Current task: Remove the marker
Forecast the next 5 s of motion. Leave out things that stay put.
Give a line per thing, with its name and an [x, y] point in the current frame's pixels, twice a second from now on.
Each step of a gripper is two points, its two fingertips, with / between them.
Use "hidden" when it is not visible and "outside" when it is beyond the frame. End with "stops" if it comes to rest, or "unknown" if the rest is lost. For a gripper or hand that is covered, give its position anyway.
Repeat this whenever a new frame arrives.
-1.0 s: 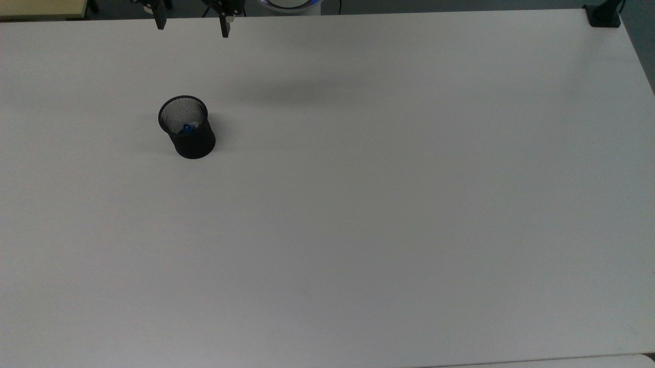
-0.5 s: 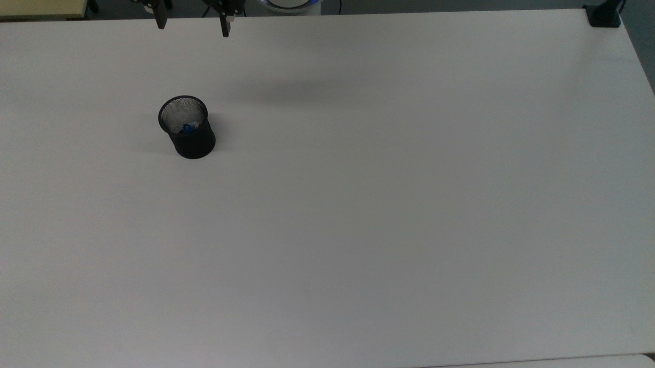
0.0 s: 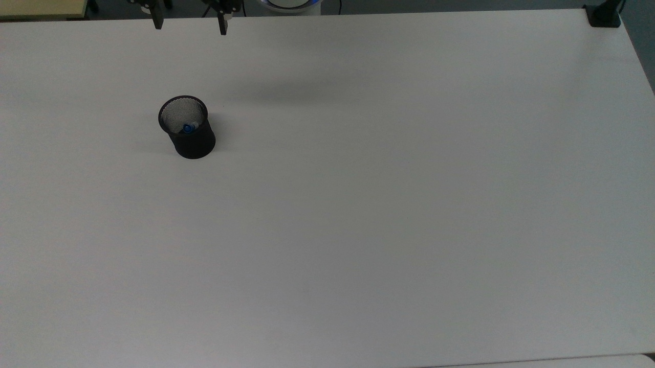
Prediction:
blue and white marker: [191, 128] [191, 128] [191, 128] [191, 128] [194, 122] [203, 98] [246, 72] [300, 126] [313, 148] stops
black mesh pen cup: [187, 127] [187, 127] [187, 127] [187, 127] [201, 126] stops
gripper: [163, 25]/[221, 31] [134, 41]/[189, 42] [148, 103]/[194, 104] [173, 129]/[199, 129] [185, 131]/[194, 131] [175, 91]/[184, 91] [240, 77]/[250, 75] [300, 147]/[308, 146] [312, 171]/[320, 172] [300, 171]/[334, 172] [268, 125]/[319, 130]

